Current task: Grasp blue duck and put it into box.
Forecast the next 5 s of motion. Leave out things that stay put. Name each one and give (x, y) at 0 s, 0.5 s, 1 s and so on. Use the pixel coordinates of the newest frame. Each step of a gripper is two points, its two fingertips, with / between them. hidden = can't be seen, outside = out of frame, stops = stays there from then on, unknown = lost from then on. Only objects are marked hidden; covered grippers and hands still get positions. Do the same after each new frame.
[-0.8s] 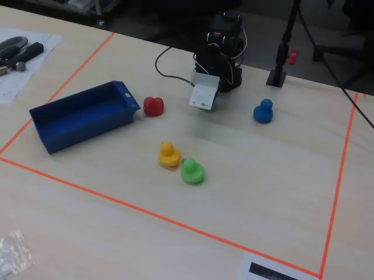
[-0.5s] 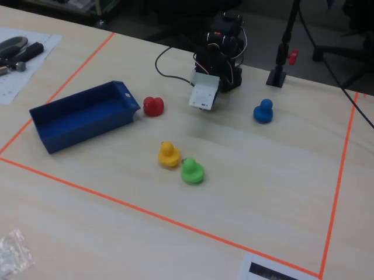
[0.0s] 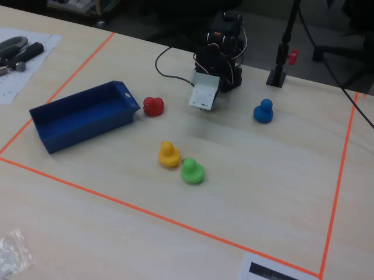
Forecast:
blue duck: (264, 111) (264, 111) (264, 111) (264, 111) (264, 111) (264, 111) (264, 111) hidden hidden hidden (210, 122)
black robot gripper: (201, 109)/(207, 110) (201, 109)/(207, 110) (204, 109)/(210, 110) (210, 109)/(217, 110) (217, 110)/(223, 109) (235, 111)/(247, 111) (251, 114)/(268, 114) (253, 116)/(270, 116) (255, 118)/(271, 118) (257, 117)/(270, 117) (202, 121)/(216, 128)

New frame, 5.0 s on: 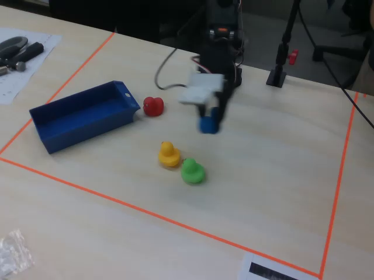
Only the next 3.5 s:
blue duck: (210, 122) (81, 63) (98, 85) (87, 111) (103, 109) (115, 108) stops
black robot gripper: (202, 121)/(216, 128) (77, 63)/(78, 71) (96, 85)/(97, 93) (100, 96)/(102, 106) (153, 100)/(157, 105) (197, 105)/(203, 106) (200, 109)/(206, 110) (200, 109)/(206, 110)

